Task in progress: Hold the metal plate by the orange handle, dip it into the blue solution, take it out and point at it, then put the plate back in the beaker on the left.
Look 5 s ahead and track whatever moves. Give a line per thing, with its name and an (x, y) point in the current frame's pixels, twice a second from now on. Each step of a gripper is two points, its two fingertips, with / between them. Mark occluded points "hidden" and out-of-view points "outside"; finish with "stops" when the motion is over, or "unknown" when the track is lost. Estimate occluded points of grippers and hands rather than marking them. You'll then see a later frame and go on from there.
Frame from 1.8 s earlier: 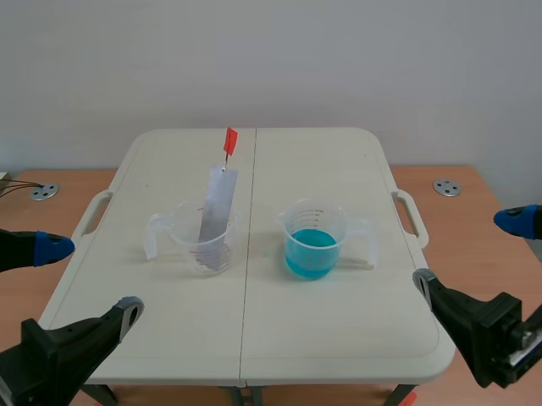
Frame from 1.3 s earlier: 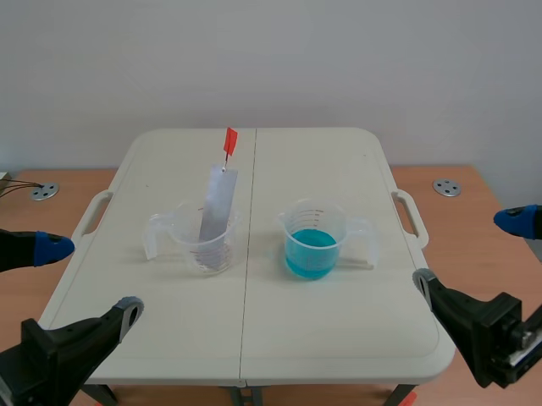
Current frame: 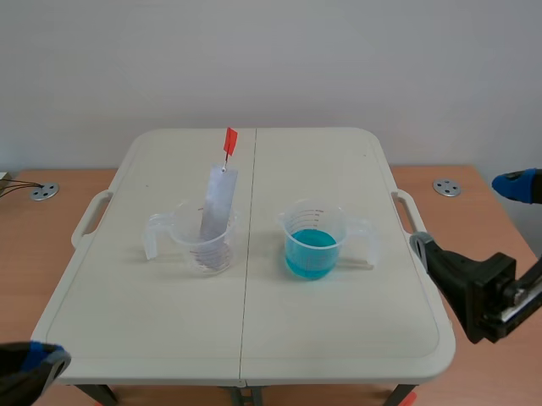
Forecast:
metal plate with orange handle: (218, 207) (218, 207) (218, 207) (218, 207) (218, 207) (218, 207) (218, 207) (216, 206) (208, 200) (200, 191) (194, 183)
robot's left gripper: (60, 363)/(60, 363) outside outside outside outside outside outside outside outside outside outside
robot's right gripper: (425, 234)/(500, 185) (357, 175)/(430, 135) (297, 154)/(360, 127) (239, 150)/(296, 130) (209, 134)/(265, 121) (193, 150)/(249, 138) (208, 147)/(237, 141) (215, 145)/(230, 142) (212, 142)/(214, 142) (189, 137)/(190, 137) (186, 124)/(188, 124)

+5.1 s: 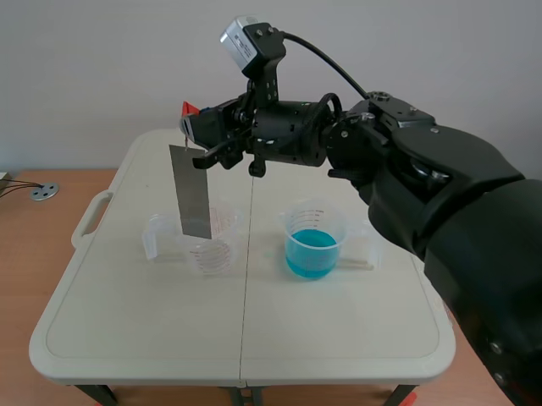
metal plate with orange handle: (193, 182) (197, 138) (220, 96) (287, 99) (330, 112) (333, 119) stops
robot's left gripper: outside outside outside outside (16, 278)/(16, 278) (155, 218)/(155, 218) (265, 210)/(265, 210) (289, 188)/(289, 188) (294, 182)/(294, 182) (256, 188)/(256, 188) (98, 228)/(98, 228)
robot's right gripper: (187, 121)/(189, 120) (186, 67)/(188, 66) outside outside (349, 30)/(350, 29) (350, 38)/(351, 37) stops

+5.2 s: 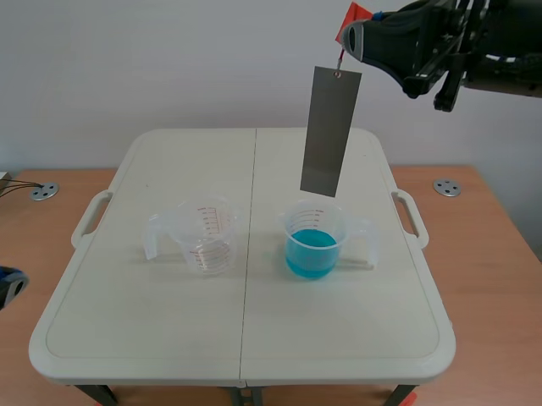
metal plate with orange handle: (331, 118) (331, 123) (331, 137) (330, 166) (323, 195) (318, 206) (318, 206) (319, 206) (319, 206) (320, 201) (323, 188)
robot's left gripper: (24, 274)/(24, 274) outside outside outside outside outside outside stops
robot's right gripper: (350, 36)/(351, 35) (351, 46)/(352, 45) (342, 54)/(343, 53) (337, 97)/(338, 96) (329, 146)/(331, 146) (326, 156)/(327, 155) (326, 156)/(327, 155) (326, 156)/(327, 156) (326, 157)/(327, 156) (326, 155)/(327, 155) (331, 140)/(332, 140)

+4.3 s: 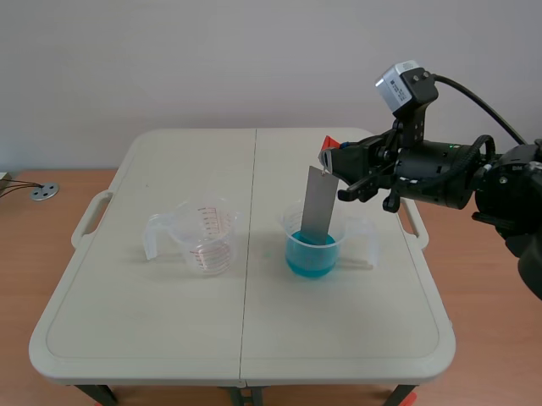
metal plate with orange handle: (319, 206) (322, 193) (325, 180) (323, 168) (317, 151) (315, 122) (321, 120) stops
robot's left gripper: outside outside outside outside outside (79, 198)/(79, 198) (206, 201)/(206, 201) (253, 188)/(253, 188) (265, 186)/(265, 186) (262, 184)/(262, 184) (142, 153)/(142, 153)
robot's right gripper: (326, 157)/(327, 157) (327, 145)/(328, 145) (335, 135)/(336, 135) (337, 108)/(338, 107) (330, 86)/(332, 84) (333, 44)/(334, 43) (337, 42)/(338, 41) stops

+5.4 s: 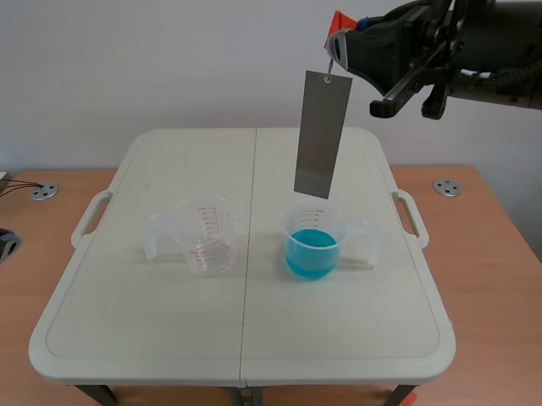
metal plate with orange handle: (322, 121) (303, 94) (274, 72) (210, 71) (179, 90) (168, 107) (174, 128) (182, 149) (191, 173) (202, 199) (201, 207)
robot's left gripper: (10, 240)/(10, 240) outside outside outside outside outside outside outside outside stops
robot's right gripper: (337, 43)/(338, 42) (339, 7)/(340, 6) outside outside outside (146, 23)/(147, 22) (154, 51)/(155, 50) (166, 78)/(168, 78) (178, 108)/(179, 107) (193, 142)/(194, 141) (186, 159)/(187, 158)

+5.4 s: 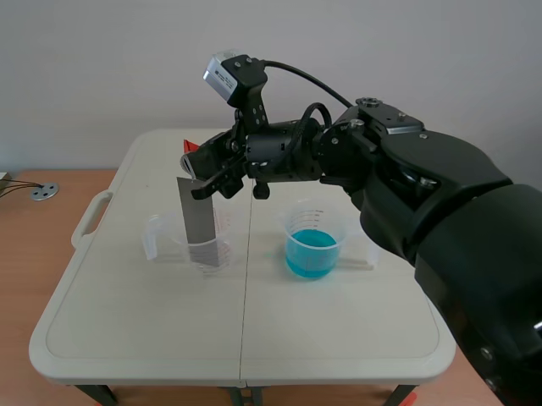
metal plate with orange handle: (199, 213) (210, 208) (214, 206) stops
robot's left gripper: outside outside outside outside outside/(13, 268) (54, 163)/(131, 226) (91, 192)/(163, 256) (91, 193)/(163, 257) (91, 196)/(162, 259) (91, 196)/(162, 260) (91, 202)/(162, 265)
robot's right gripper: (186, 161)/(192, 158) (177, 161)/(229, 135) (204, 135)/(257, 113) (258, 151)/(313, 116) (308, 205)/(364, 162) (356, 239)/(414, 197) (366, 247)/(423, 204) (363, 248)/(421, 204) stops

